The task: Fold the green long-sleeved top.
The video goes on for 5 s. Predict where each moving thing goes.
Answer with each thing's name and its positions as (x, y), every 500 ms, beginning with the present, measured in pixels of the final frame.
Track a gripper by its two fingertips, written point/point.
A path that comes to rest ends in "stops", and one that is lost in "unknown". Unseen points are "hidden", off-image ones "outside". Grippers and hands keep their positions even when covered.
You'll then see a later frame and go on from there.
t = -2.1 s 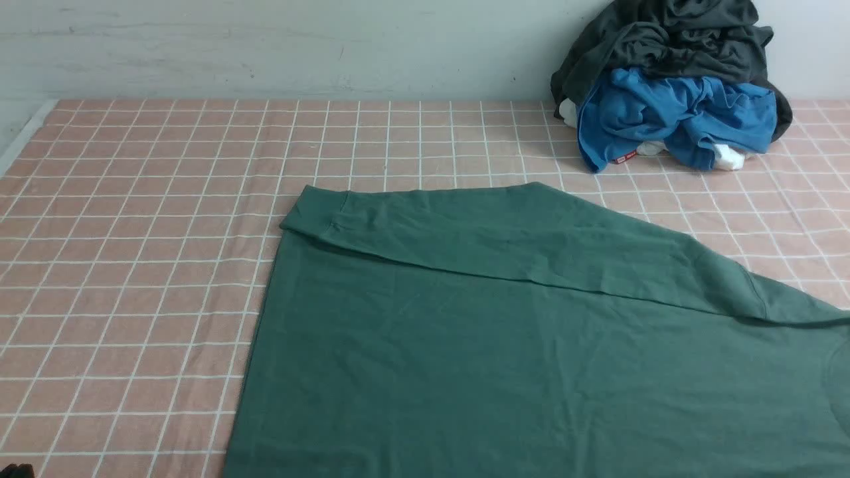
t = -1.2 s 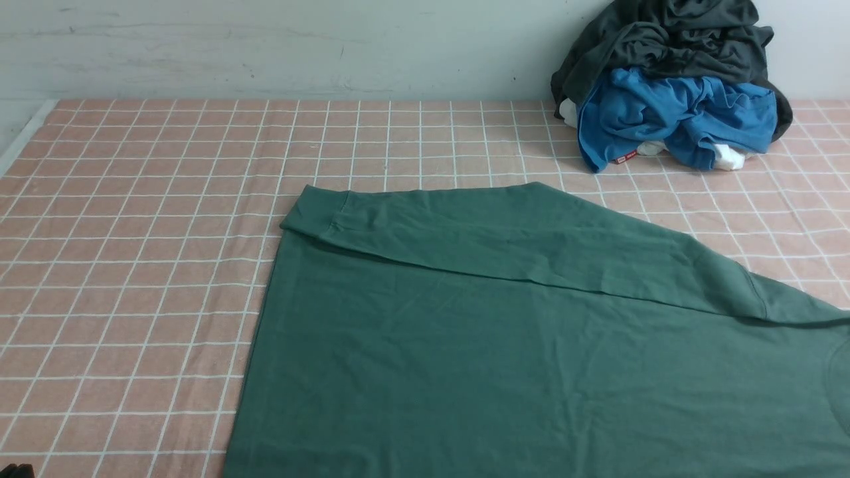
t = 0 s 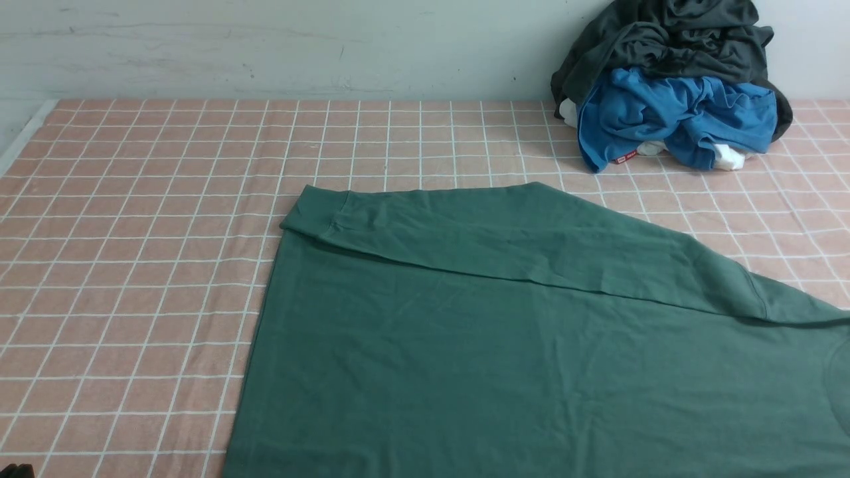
robot's left gripper: outside (51, 461)/(51, 461) (69, 434)/(69, 434) (112, 432)/(112, 432) outside outside outside outside (304, 306)/(306, 310) (317, 309)/(320, 314) (293, 261)/(323, 282)
robot's right gripper: outside outside outside outside (810, 425)/(810, 425) outside outside outside outside outside outside

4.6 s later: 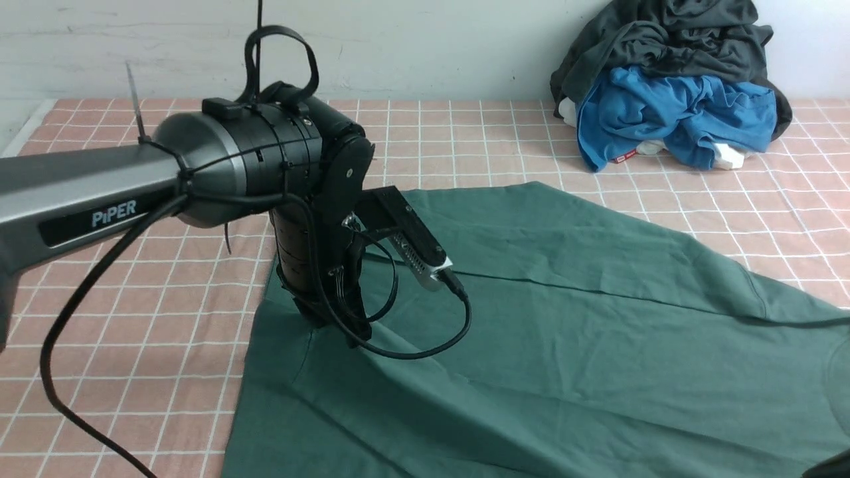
green long-sleeved top: (525, 351) (525, 351) (525, 351) (525, 351) (525, 352) (527, 357) (528, 363) (530, 368) stops
robot's left gripper: (319, 311)/(323, 318) (285, 251)/(319, 268) (260, 213)/(293, 215) (285, 216)/(316, 215) (295, 211)/(308, 211) (293, 221)/(296, 221) (254, 320)/(257, 320) (245, 477)/outside (233, 426)/(276, 442) (315, 366)/(322, 369) (355, 310)/(356, 310)
robot's right gripper: outside outside (803, 367)/(812, 361) (791, 367)/(801, 361) (789, 366)/(800, 360) (797, 353)/(808, 346) (815, 339)/(826, 331) (808, 363)/(818, 354) (806, 365)/(820, 352) (806, 365)/(820, 352) (830, 343)/(847, 330)

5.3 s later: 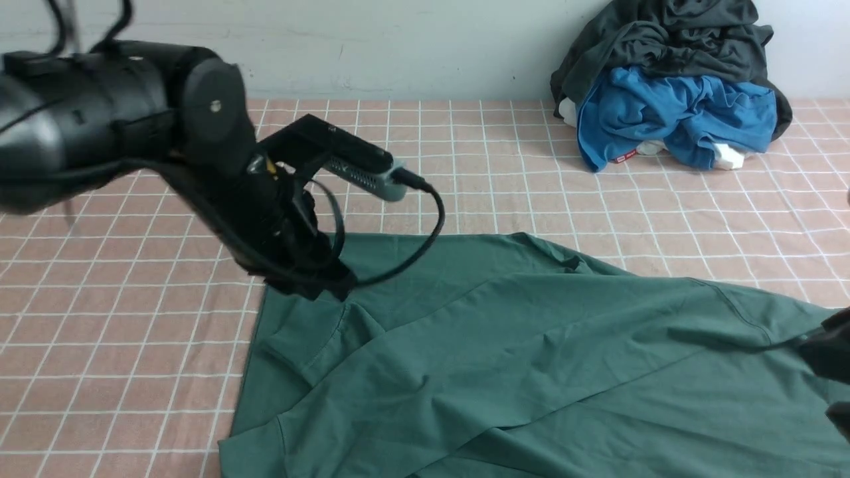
robot's left gripper: (310, 288)/(318, 293) outside outside outside outside outside outside outside outside stops
robot's right gripper: (818, 356)/(840, 337) (761, 423)/(793, 379) (760, 424)/(793, 379) (760, 425)/(792, 380) (760, 425)/(792, 380) (760, 425)/(792, 380) (760, 425)/(792, 380) outside/(776, 440) outside outside outside

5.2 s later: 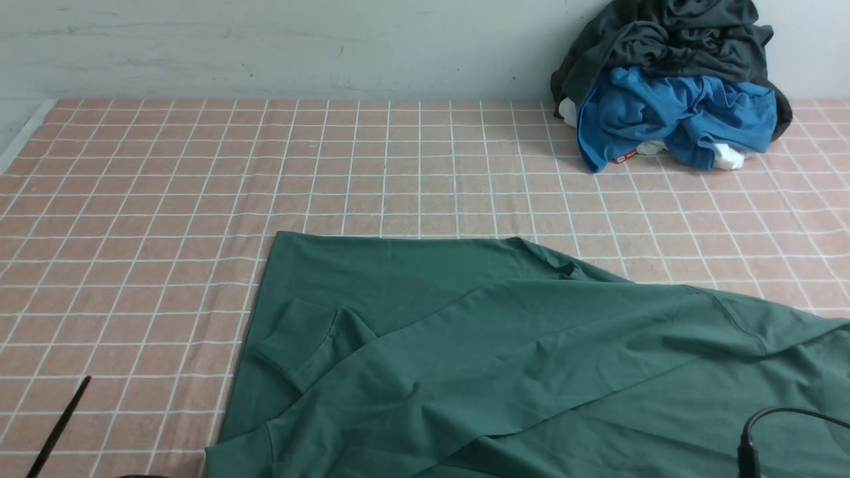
green long-sleeved top: (519, 370) (519, 370) (519, 370) (519, 370) (519, 370) (519, 367) (520, 350) (521, 336) (525, 334) stops
robot's left gripper: outside outside outside outside outside outside (251, 352)/(252, 354) (278, 236)/(279, 237) (280, 241)/(281, 242) (306, 257)/(316, 281) (316, 280)/(320, 293)
robot's right gripper: outside outside outside outside outside outside (756, 386)/(757, 382) (707, 259)/(708, 257) (673, 265)/(675, 262) (669, 262)/(675, 256) (665, 260)/(671, 254)

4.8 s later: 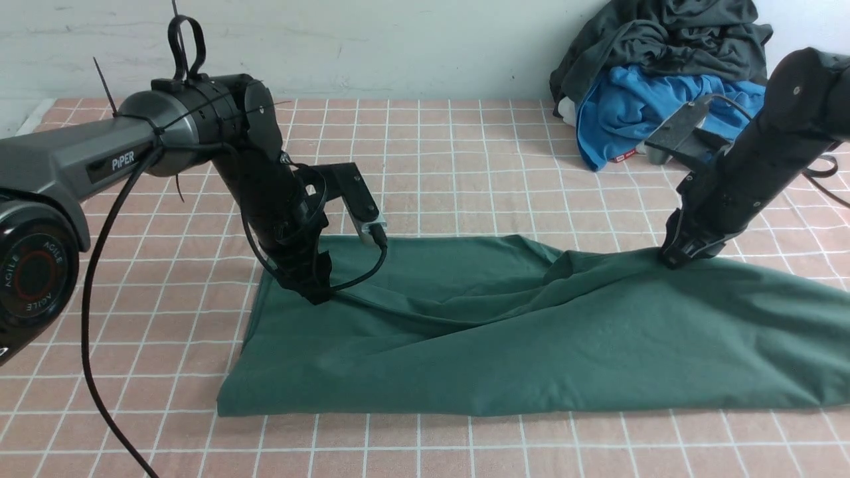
green long-sleeved top: (531, 331) (531, 331) (510, 320) (515, 322) (518, 324) (518, 325) (516, 324) (511, 319) (542, 291) (492, 306) (461, 324)
robot's left gripper: (313, 272)/(321, 299) (318, 281)/(318, 281) (287, 221)/(288, 221) (283, 220)/(297, 232) (318, 187)/(322, 189) (298, 377)/(298, 377) (297, 383)/(297, 383) (290, 282)/(290, 282) (210, 230)/(210, 230) (114, 238)/(114, 238) (154, 287)/(154, 287)
robot's right gripper: (667, 261)/(672, 255) (664, 259)/(670, 252) (665, 240)/(673, 232) (694, 216)/(720, 201) outside outside (843, 355)/outside outside outside (453, 175)/(456, 174) (323, 301)/(329, 299)

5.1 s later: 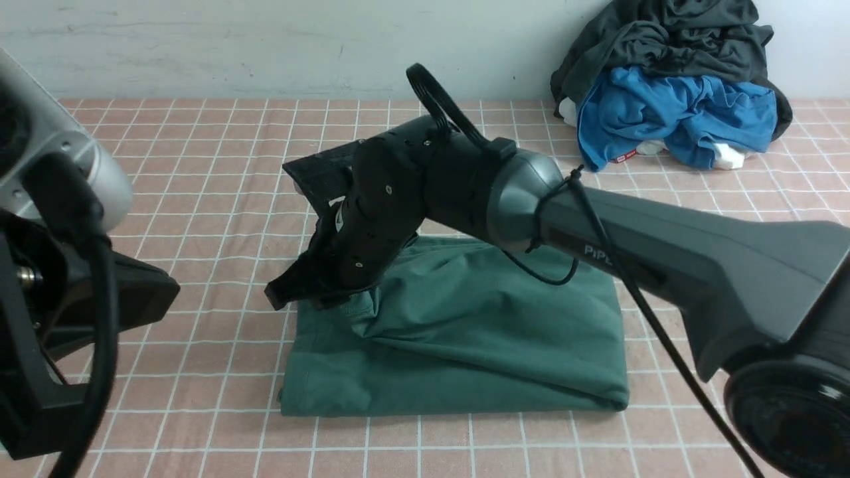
robot's left gripper: (158, 293)/(158, 293) (177, 286)/(177, 286) (220, 321)/(220, 321) (93, 402)/(93, 402) outside outside outside outside outside outside outside
robot's right gripper: (314, 300)/(326, 295) (389, 197)/(430, 166) (412, 309)/(449, 288) (439, 163)/(486, 135) (667, 173)/(695, 153) outside outside outside outside outside outside

